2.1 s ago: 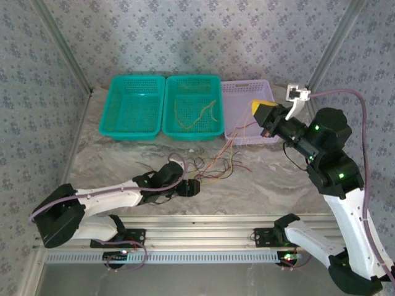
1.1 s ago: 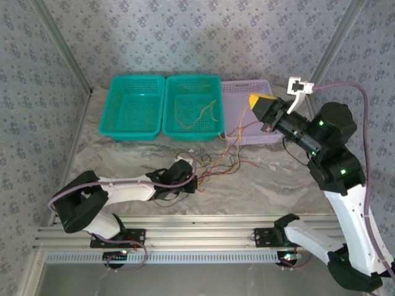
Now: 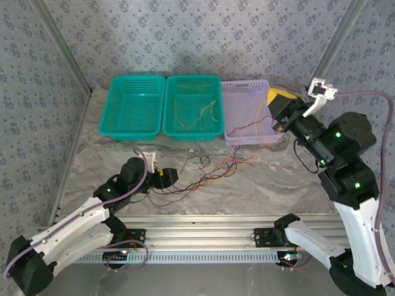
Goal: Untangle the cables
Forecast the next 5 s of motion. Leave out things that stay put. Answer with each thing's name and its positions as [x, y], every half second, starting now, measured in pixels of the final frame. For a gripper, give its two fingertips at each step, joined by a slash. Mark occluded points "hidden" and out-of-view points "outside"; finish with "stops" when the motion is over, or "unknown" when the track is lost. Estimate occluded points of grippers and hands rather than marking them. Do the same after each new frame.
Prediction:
red cable: [235, 148] [236, 145] [237, 142] [236, 141] [233, 143] [227, 139] [221, 133] [221, 133] [204, 152] [190, 160] [190, 160]
yellow cable: [247, 134] [242, 132] [237, 129] [235, 129] [236, 130] [235, 129] [235, 126] [235, 126] [213, 148] [199, 155] [197, 156]
yellow cable: [222, 171] [225, 170] [228, 169] [229, 168] [226, 169] [212, 177] [197, 187] [196, 186] [196, 187] [197, 186] [199, 184]
red cable: [216, 173] [220, 170] [224, 167] [225, 166] [219, 170] [202, 176] [183, 182] [183, 183] [185, 186] [189, 187] [191, 188]
black cable: [206, 168] [209, 168] [212, 167] [213, 166] [211, 167] [203, 169] [194, 171] stops
black cable: [171, 188] [175, 186] [179, 184] [180, 184] [179, 184] [171, 184] [162, 185] [160, 186] [160, 187] [162, 189] [164, 191]
robot's left gripper: [167, 172]/[178, 172] [201, 181]/[213, 191] [201, 174]/[215, 185] [207, 169]/[220, 178] [211, 174]/[211, 174] [184, 165]/[184, 165] [166, 164]/[167, 164] [168, 165]/[168, 165] [174, 171]/[174, 171] [183, 170]/[183, 170] [186, 170]/[186, 170]
robot's right gripper: [270, 91]/[270, 91] [255, 88]/[255, 88] [254, 89]/[254, 89] [252, 89]/[252, 89] [255, 90]/[255, 90] [277, 95]/[277, 95] [292, 103]/[292, 103] [287, 102]/[287, 102] [243, 121]/[251, 122] [209, 140]/[216, 138] [203, 151]/[209, 148]

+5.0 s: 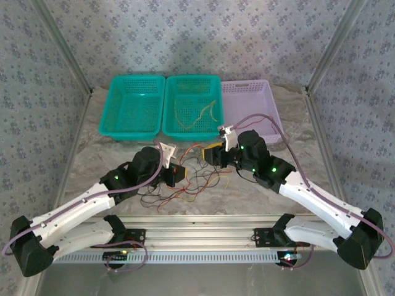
red cable: [190, 160] [194, 153] [207, 140] [206, 138] [204, 141] [201, 144] [198, 146] [198, 147] [205, 145] [232, 143] [246, 139]
yellow cable: [197, 156] [200, 152] [208, 144] [204, 144] [203, 146] [200, 149] [198, 150] [197, 151] [200, 150] [222, 155] [235, 155]
red cable: [191, 188] [192, 185] [197, 172] [200, 167] [200, 168] [199, 170] [199, 171] [198, 173] [195, 174] [174, 175] [162, 176]
black cable: [196, 173] [196, 172] [198, 168] [198, 166] [198, 165] [198, 166] [197, 166] [197, 167] [196, 168] [188, 168] [182, 169]
black cable: [164, 191] [166, 187] [170, 172] [173, 163] [169, 163] [167, 164] [166, 165] [165, 166] [161, 168] [152, 170] [146, 172]
robot's left gripper: [186, 170]/[186, 170] [187, 171]/[188, 171] [180, 170]/[189, 174] [158, 163]/[175, 164] [155, 167]/[172, 160] [157, 166]/[168, 155] [157, 161]/[163, 149] [162, 159]/[164, 155] [159, 154]/[159, 154] [129, 153]/[129, 153] [128, 150]/[128, 150]
robot's right gripper: [203, 151]/[209, 148] [207, 150]/[207, 150] [232, 136]/[232, 136] [227, 139]/[227, 139] [222, 144]/[222, 144] [217, 147]/[217, 147] [214, 149]/[214, 149] [212, 151]/[212, 151] [219, 150]/[219, 150] [254, 144]/[254, 144] [262, 145]/[262, 145]

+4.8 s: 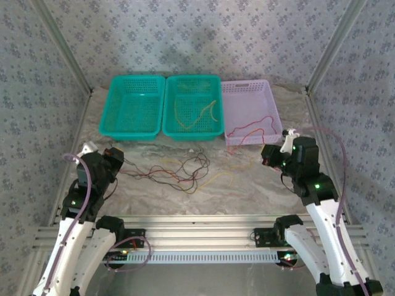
red cable: [251, 142] [238, 135] [226, 129] [212, 122] [194, 116] [182, 118] [183, 119] [190, 118] [226, 102] [251, 97] [268, 104]
yellow cable: [238, 158] [231, 150] [224, 142] [217, 134] [211, 127] [205, 125] [204, 125] [208, 124] [209, 134] [180, 126] [174, 113]
red cable: [160, 175] [164, 178] [168, 181] [171, 183] [171, 183] [171, 183] [171, 183] [170, 183] [165, 184] [159, 184] [157, 184]
robot's left gripper: [120, 150]/[120, 150] [142, 157]/[149, 150] [173, 152]/[184, 148] [195, 159]/[206, 167] [201, 160]/[214, 173] [208, 151]/[222, 165] [210, 146]/[219, 154] [217, 148]/[217, 148] [186, 157]/[186, 157] [156, 146]/[156, 146] [162, 99]/[162, 99]
robot's right gripper: [264, 148]/[264, 148] [251, 139]/[251, 139] [235, 135]/[235, 135] [232, 121]/[232, 121] [224, 115]/[224, 115] [213, 119]/[213, 119] [206, 126]/[206, 126] [218, 127]/[218, 127] [258, 109]/[258, 109] [271, 106]/[271, 106] [287, 112]/[287, 112]

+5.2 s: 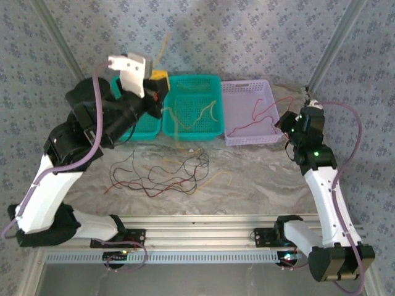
red cable: [275, 109] [265, 116] [252, 115] [247, 110] [249, 110] [250, 111] stops
yellow cable: [174, 108] [171, 75] [172, 73] [174, 76] [177, 81] [188, 87] [189, 94] [190, 103] [195, 112] [194, 115] [194, 115]
robot's left gripper: [166, 75]/[166, 75] [185, 49]/[185, 49] [188, 51]/[188, 51] [191, 57]/[191, 57] [193, 59]/[193, 59] [200, 62]/[200, 62] [198, 66]/[198, 66] [202, 74]/[202, 74] [204, 103]/[204, 103] [198, 109]/[211, 114] [187, 90]/[209, 95]
robot's right gripper: [286, 115]/[286, 115] [278, 119]/[278, 119] [263, 125]/[264, 125] [256, 115]/[258, 116] [251, 110]/[262, 115] [253, 103]/[266, 109] [255, 107]/[269, 112] [253, 132]/[268, 132] [251, 144]/[269, 142] [246, 151]/[266, 148] [238, 157]/[258, 154]

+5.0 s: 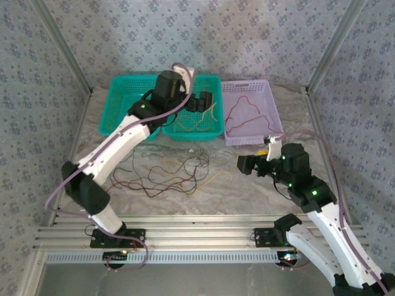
yellow cable: [197, 178] [197, 178] [197, 178] [197, 178] [197, 178] [197, 178] [198, 177] [199, 174] [199, 174] [206, 172] [217, 170]
red cable: [157, 184] [157, 184] [157, 184] [157, 184] [157, 184] [157, 184] [157, 184] [158, 184] [158, 183] [161, 184] [167, 185]
black cable: [183, 170] [183, 170] [183, 170] [183, 170] [183, 170] [183, 170] [183, 170] [184, 170] [184, 170] [188, 170] [194, 172]
black cable: [147, 176] [147, 176] [147, 176] [147, 176] [147, 176] [147, 176] [148, 176] [148, 176] [148, 176] [151, 177] [156, 178]
robot's left gripper: [186, 90]/[209, 95] [158, 137]/[180, 135] [146, 171]/[168, 166] [143, 188]/[163, 181] [144, 196]/[165, 188] [147, 196]/[167, 189] [148, 196]/[168, 188] [154, 196]/[170, 191] [158, 192]/[166, 190] [161, 188]/[161, 188] [157, 187]/[157, 187]
robot's right gripper: [238, 157]/[257, 154] [213, 174]/[231, 168] [210, 183]/[229, 180] [206, 179]/[225, 179] [206, 175]/[223, 176] [210, 174]/[217, 175] [215, 167]/[215, 167] [217, 161]/[217, 161] [214, 161]/[214, 161] [219, 157]/[219, 157] [238, 149]/[238, 149]

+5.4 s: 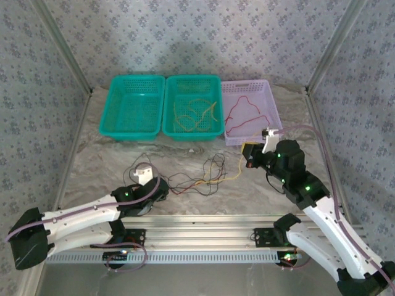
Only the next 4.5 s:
yellow cable: [226, 168] [225, 169] [225, 168] [233, 165] [247, 158] [253, 155] [254, 151] [261, 161] [256, 166] [247, 166]
red cable: [172, 186] [175, 185] [178, 182] [177, 178] [156, 174] [136, 162] [116, 145] [91, 129] [97, 127] [121, 131]
black cable: [199, 173] [200, 172] [201, 171] [201, 171] [192, 171] [180, 164] [169, 150] [172, 154] [169, 155] [174, 160]
black cable: [160, 179] [163, 179] [166, 179] [171, 182] [167, 187] [154, 180] [134, 162] [125, 153] [128, 152] [135, 154]
robot's left gripper: [155, 188]/[162, 186] [155, 187]/[171, 182] [161, 184]/[168, 182] [163, 178]/[163, 178] [143, 168]/[143, 168] [122, 159]/[122, 159] [101, 130]/[101, 130] [85, 110]/[85, 110] [88, 105]/[88, 105] [120, 106]/[120, 106]
robot's right gripper: [243, 144]/[243, 144] [236, 145]/[236, 145] [238, 145]/[238, 145] [251, 140]/[251, 140] [273, 129]/[273, 129] [286, 130]/[286, 130] [292, 130]/[292, 130] [296, 142]/[296, 142] [283, 151]/[283, 151] [260, 149]/[260, 149]

